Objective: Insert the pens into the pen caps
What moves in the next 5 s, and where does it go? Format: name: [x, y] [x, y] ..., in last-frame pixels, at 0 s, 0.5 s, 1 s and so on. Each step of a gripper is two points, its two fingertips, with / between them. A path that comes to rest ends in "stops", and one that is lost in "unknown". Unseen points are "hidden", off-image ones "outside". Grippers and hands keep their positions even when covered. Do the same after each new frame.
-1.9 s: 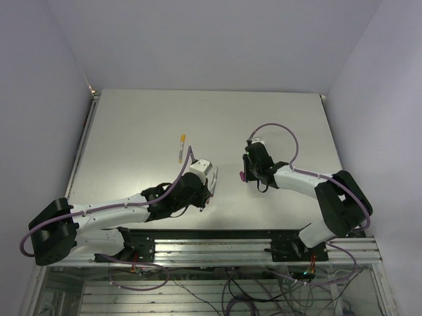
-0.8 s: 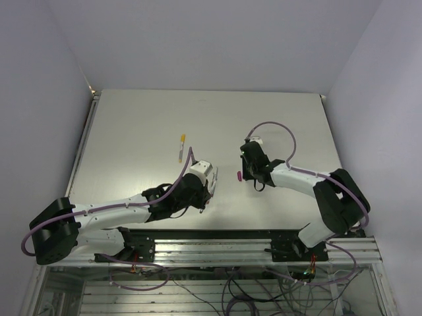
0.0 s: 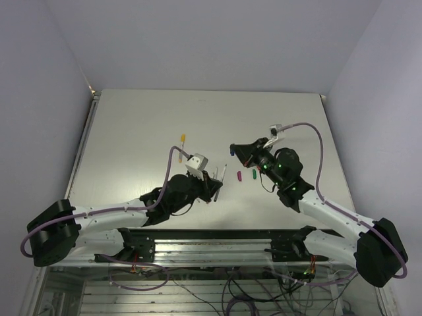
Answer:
white pen with blue tip: [221, 182] [225, 178] [225, 177] [225, 176] [224, 176] [223, 176] [220, 176] [218, 176] [215, 176] [210, 173] hidden
blue pen cap: [232, 150] [230, 149] [229, 151] [228, 152] [227, 154] [223, 158] [221, 159] [218, 160] [215, 160] [209, 157] [186, 139]
robot's left gripper: [221, 182]/[221, 182] [226, 178]/[226, 178] [226, 177]/[226, 177] [227, 176]/[227, 176] [225, 177]/[225, 177] [224, 175]/[224, 175] [222, 173]/[222, 173] [218, 173]/[218, 173] [214, 172]/[214, 172] [211, 166]/[211, 166] [186, 156]/[186, 156]
robot's right gripper: [232, 146]/[233, 145] [231, 145]/[232, 145] [231, 147]/[232, 147] [229, 148]/[230, 148] [227, 150]/[228, 149] [224, 154]/[224, 154] [219, 157]/[220, 156] [218, 158]/[219, 157] [215, 159]/[216, 159] [205, 148]/[212, 145] [233, 127]/[253, 125]

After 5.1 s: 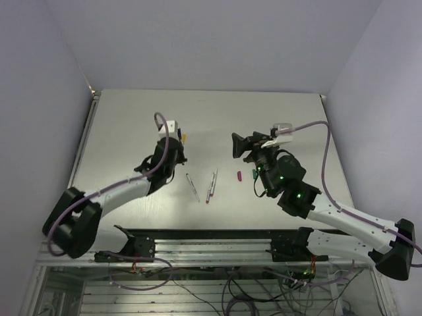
blue pen cap: [179, 133] hidden hidden hidden hidden [171, 138] hidden hidden hidden hidden hidden
robot's left gripper: [181, 147]/[181, 147] [169, 144]/[169, 144] [171, 149]/[171, 149] [169, 145]/[173, 145] [175, 139]/[180, 140] [178, 153]/[186, 160] [187, 160]/[190, 175] [190, 176]/[188, 188] [194, 173]/[192, 186] [196, 180]/[193, 193] [197, 181]/[195, 192]
robot's right gripper: [234, 133]/[253, 131] [244, 145]/[260, 146] [241, 151]/[256, 152] [238, 154]/[253, 154] [239, 155]/[252, 155] [250, 156]/[262, 158] [256, 156]/[267, 159] [258, 158]/[268, 160] [250, 161]/[259, 163] [247, 163]/[255, 163] [247, 163]/[255, 163]

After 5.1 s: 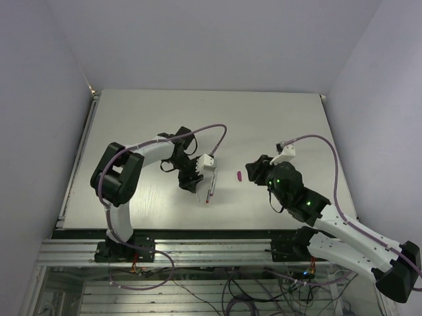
white pen with green tip: [193, 188] [193, 188] [193, 188] [193, 188] [193, 188] [193, 188] [193, 188] [200, 184] [209, 180] [215, 178] [216, 178]
white pen with red end: [210, 188] [210, 188] [210, 188] [210, 188] [210, 188] hidden hidden [214, 188] [218, 187] [224, 187] [224, 187]
white pen with purple end: [214, 182] [214, 182] [214, 182] [214, 182] hidden hidden hidden [217, 182] [221, 181] [227, 181] [230, 180]
robot's left gripper: [197, 181]/[195, 193] [195, 176]/[197, 190] [191, 148]/[198, 163] [164, 143]/[180, 150] [159, 144]/[176, 149] [159, 147]/[176, 151] [160, 149]/[177, 152] [161, 150]/[178, 153] [164, 151]/[181, 155] [182, 148]/[191, 162] [206, 144]/[205, 165]
robot's right gripper: [247, 164]/[256, 165] [241, 171]/[247, 170] [217, 185]/[226, 181] [198, 182]/[205, 178] [197, 192]/[199, 189] [193, 200]/[194, 199] [195, 200]/[195, 200] [200, 189]/[201, 189] [208, 184]/[209, 184] [213, 173]/[215, 172] [238, 168]/[250, 169]

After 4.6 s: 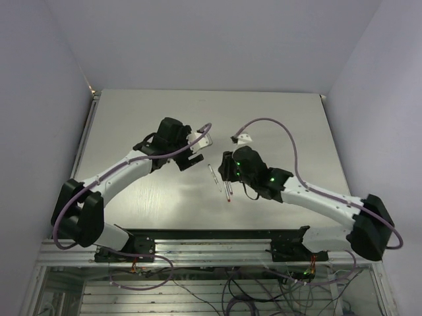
white pen with green tip: [215, 178] [216, 178] [216, 178] [216, 178] [216, 178] [211, 180] [204, 188] [196, 195] [191, 201] [186, 206] [183, 209]
robot's left gripper: [187, 143]/[194, 162] [210, 151]/[207, 170] [217, 164]/[207, 180] [218, 169]/[208, 184] [218, 170]/[209, 183] [214, 175]/[208, 186] [210, 182]/[206, 192] [199, 186]/[198, 197] [187, 189]/[190, 203] [178, 153]/[192, 165] [146, 153]/[166, 154]
robot's right gripper: [219, 169]/[227, 167] [242, 168]/[254, 170] [244, 172]/[256, 174] [243, 174]/[254, 176] [243, 174]/[254, 176] [244, 172]/[255, 174] [246, 173]/[257, 175] [247, 174]/[257, 176] [245, 176]/[250, 176] [226, 192]/[229, 190] [197, 209]/[205, 201]

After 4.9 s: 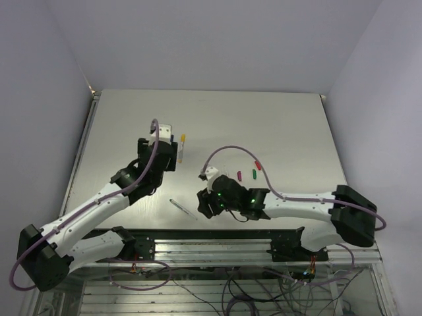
white pen with green tip: [183, 209] [183, 209] [183, 209] [184, 204] [186, 199] [187, 193] [189, 188] [187, 182] [188, 178] [191, 175] [202, 173]
robot's left gripper: [149, 152]/[169, 155] [138, 156]/[158, 155] [140, 157]/[161, 157] [146, 162]/[166, 164] [159, 166]/[177, 171] [171, 172]/[186, 180] [180, 171]/[191, 184] [180, 170]/[188, 183] [181, 175]/[187, 183] [187, 179]/[187, 179] [198, 183]/[198, 183]
robot's right gripper: [199, 209]/[207, 201] [192, 212]/[199, 203] [191, 217]/[198, 208] [191, 212]/[195, 207] [197, 202]/[202, 197] [210, 195]/[216, 190] [218, 177]/[225, 173] [223, 182]/[230, 178] [223, 182]/[230, 178] [224, 182]/[231, 179] [240, 171]/[246, 170]

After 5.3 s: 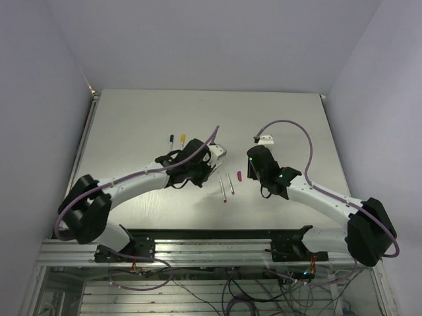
white pen with green tip: [211, 172] [206, 173] [208, 176] [210, 179] [213, 179] [220, 174] [227, 168] [229, 166] stops
robot's left gripper: [206, 178]/[206, 178] [202, 181]/[202, 181] [206, 183]/[206, 183] [208, 187]/[208, 187] [209, 187]/[209, 187] [217, 182]/[217, 182] [227, 175]/[227, 175] [229, 175]/[229, 175] stops
robot's right gripper: [250, 167]/[257, 167] [249, 173]/[257, 173] [250, 174]/[258, 174] [252, 172]/[255, 172] [250, 171]/[253, 171] [240, 139]/[242, 139] stops

